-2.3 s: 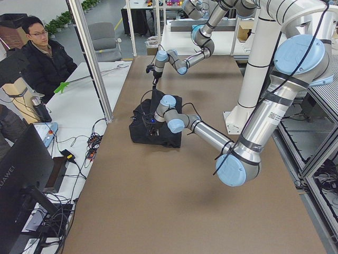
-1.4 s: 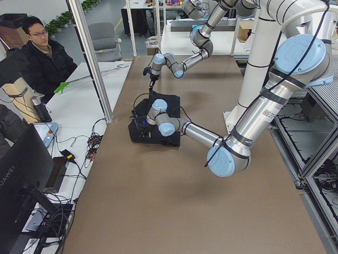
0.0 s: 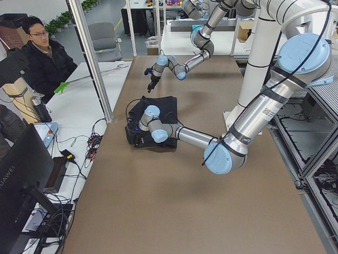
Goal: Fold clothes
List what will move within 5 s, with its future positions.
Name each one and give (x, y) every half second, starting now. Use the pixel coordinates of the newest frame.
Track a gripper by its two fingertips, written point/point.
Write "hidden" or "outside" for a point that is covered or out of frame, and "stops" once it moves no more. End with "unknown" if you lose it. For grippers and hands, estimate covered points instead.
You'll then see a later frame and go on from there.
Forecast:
black T-shirt: (153, 123) (153, 123) (153, 123) (153, 123) (153, 123) (153, 123) (153, 123) (161, 121) (170, 118) (182, 116) (188, 115)
left gripper: (136, 145)/(142, 144) (136, 144)/(142, 142) (137, 142)/(143, 141) (137, 140)/(143, 138) (137, 138)/(144, 136) (138, 136)/(145, 134) (139, 134)/(146, 132) (138, 133)/(146, 131) (137, 132)/(145, 130) (139, 130)/(147, 129) (147, 130)/(156, 128)
right gripper: (148, 90)/(149, 93) (161, 93)/(163, 95) (170, 95)/(172, 97) (171, 96)/(173, 97) (173, 97)/(175, 97) (175, 97)/(176, 97) (176, 97)/(178, 97) (186, 94)/(187, 94) (197, 89)/(199, 89) (211, 91)/(214, 91) (217, 93)/(221, 91)

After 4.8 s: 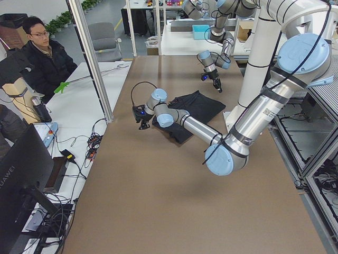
black T-shirt: (188, 115) (188, 115) (188, 115) (188, 115) (188, 115) (188, 115) (188, 115) (187, 115) (187, 116) (179, 118) (172, 120)
left gripper: (139, 130)/(148, 128) (156, 131)/(164, 129) (169, 134)/(176, 132) (175, 138)/(182, 136) (181, 142)/(189, 139) (183, 145)/(191, 142) (183, 145)/(191, 142) (182, 145)/(188, 143) (182, 144)/(185, 143) (162, 137)/(165, 136) (140, 129)/(143, 129)
right gripper: (219, 93)/(222, 92) (215, 93)/(219, 91) (212, 93)/(217, 90) (209, 93)/(213, 90) (206, 93)/(210, 90) (204, 92)/(209, 90) (204, 92)/(209, 90) (203, 92)/(208, 90) (202, 92)/(207, 89) (200, 92)/(204, 90) (197, 92)/(202, 90)

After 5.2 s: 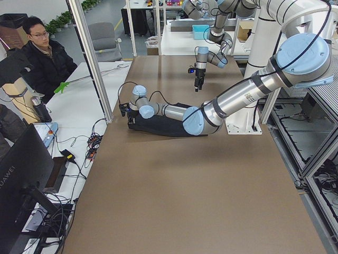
left gripper: (129, 125)/(133, 125) (129, 127)/(132, 128) (129, 130)/(132, 130) (129, 133)/(132, 133) (131, 138)/(136, 137) (130, 139)/(136, 138) (130, 139)/(136, 138) (130, 137)/(134, 137) (131, 136)/(134, 135) stops
right gripper: (196, 92)/(201, 90) (196, 96)/(201, 93) (196, 99)/(200, 97) (196, 104)/(201, 101) (199, 111)/(205, 108) (199, 112)/(205, 110) (200, 111)/(203, 111) (200, 109)/(203, 109) (203, 107)/(207, 105) (205, 104)/(210, 102) (202, 104)/(208, 102)

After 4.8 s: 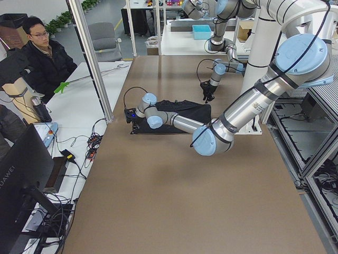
right gripper: (206, 103)/(212, 101) (198, 105)/(204, 103) (193, 107)/(198, 105) (190, 106)/(195, 104) (186, 106)/(191, 104) (181, 105)/(185, 103) (175, 103)/(179, 101) (169, 103)/(173, 101) (163, 103)/(167, 102) (163, 103)/(167, 102) (171, 103)/(176, 102)

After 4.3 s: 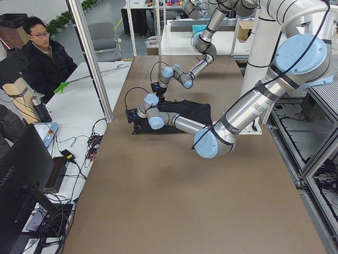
left gripper: (132, 134)/(135, 133) (133, 133)/(136, 133) (133, 133)/(136, 132) (134, 132)/(137, 131) (134, 131)/(138, 130) (133, 130)/(138, 129) stops
right gripper: (160, 104)/(164, 102) (168, 103)/(172, 102) (175, 102)/(180, 102) (183, 102)/(189, 103) (189, 102)/(195, 103) (195, 103)/(202, 104) (199, 104)/(205, 105) (201, 106)/(207, 106) (202, 107)/(208, 107) stops

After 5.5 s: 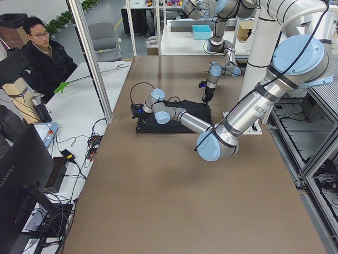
left gripper: (136, 129)/(140, 129) (137, 129)/(141, 128) (138, 129)/(142, 128) (142, 129)/(146, 128) (169, 130)/(174, 128) (195, 131)/(201, 128) (210, 132)/(216, 130) (216, 134)/(220, 132) (216, 133)/(219, 132) (213, 130)/(216, 131) (204, 124)/(206, 124)
right gripper: (204, 104)/(206, 104) (203, 105)/(205, 105) (202, 106)/(205, 106) (202, 104)/(204, 104) (203, 103)/(205, 104) (204, 102)/(206, 103) (204, 102)/(206, 103) (204, 102)/(206, 102) (204, 102)/(206, 102) (204, 102)/(206, 102) (195, 97)/(197, 97)

